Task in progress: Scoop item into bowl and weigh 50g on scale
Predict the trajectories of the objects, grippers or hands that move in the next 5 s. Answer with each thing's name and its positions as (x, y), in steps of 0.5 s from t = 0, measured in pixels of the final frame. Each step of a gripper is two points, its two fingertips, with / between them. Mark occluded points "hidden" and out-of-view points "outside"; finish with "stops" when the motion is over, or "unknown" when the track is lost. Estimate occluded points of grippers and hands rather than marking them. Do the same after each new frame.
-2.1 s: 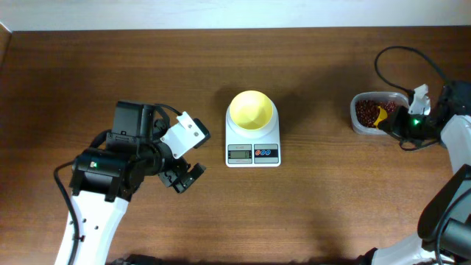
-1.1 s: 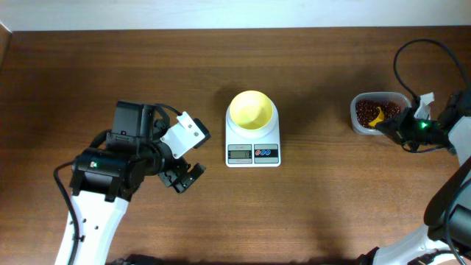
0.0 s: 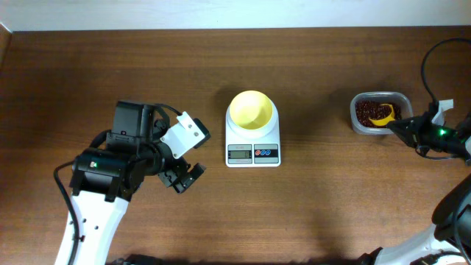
yellow measuring scoop: (384, 116) (386, 114) (390, 115) (392, 115) (390, 117) (390, 115) (391, 110) (392, 105) (388, 102) (370, 98) (329, 99)
robot's right gripper: (388, 124)/(388, 124) (388, 123)/(388, 123) (399, 125)/(399, 125) (398, 125)/(398, 125) (397, 127)/(397, 128) (398, 125)/(398, 125) (398, 122)/(398, 122) (398, 118)/(398, 118) (400, 115)/(399, 116) (379, 111)/(379, 111) (337, 110)/(337, 110)

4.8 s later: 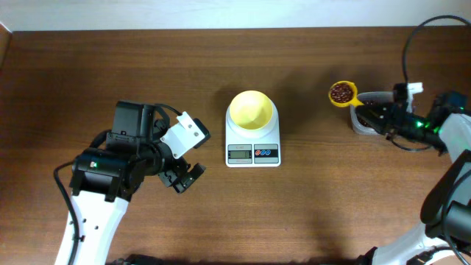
yellow measuring scoop: (346, 96) (302, 103) (294, 105) (283, 104) (279, 103) (279, 98) (277, 96) (275, 96) (273, 96) stops
robot's right gripper: (355, 109)/(355, 109) (316, 114)/(316, 114) (306, 117)/(306, 117) (301, 115)/(301, 115) (294, 114)/(294, 114) (294, 109)/(294, 109) (288, 112)/(288, 112) (288, 111)/(288, 111) (287, 108)/(287, 108) stops

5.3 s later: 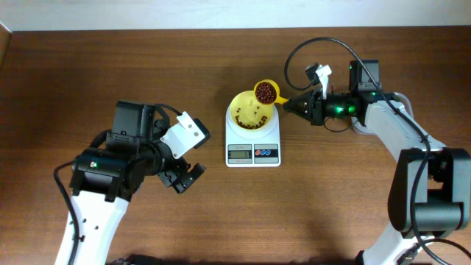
yellow measuring scoop: (270, 93) (267, 95) (264, 97) (263, 97) (263, 96) (263, 96) (262, 95) (261, 95) (260, 95) stops
robot's right gripper: (285, 106)/(285, 106) (280, 108)/(280, 108) (281, 108)/(281, 108) (278, 109)/(278, 109) (278, 108)/(278, 108) (278, 108)/(278, 108) (277, 106)/(277, 106) (277, 106)/(277, 105) (274, 107)/(274, 107) stops

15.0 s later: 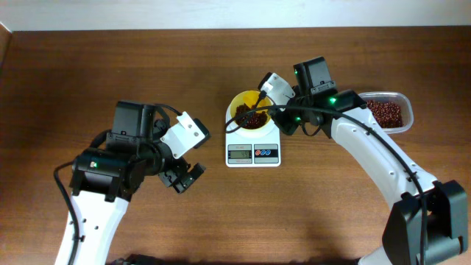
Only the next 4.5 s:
yellow measuring scoop: (256, 102) (279, 90) (328, 64) (374, 50) (360, 20) (357, 55) (365, 106) (363, 148) (359, 169) (363, 172)
robot's right gripper: (269, 113)/(269, 113) (269, 111)/(269, 111) (320, 75)/(320, 75) (380, 67)/(380, 67) (369, 34)/(369, 34) (367, 63)/(367, 63) (380, 124)/(380, 124) (359, 166)/(359, 166) (364, 179)/(364, 179) (367, 180)/(370, 183)

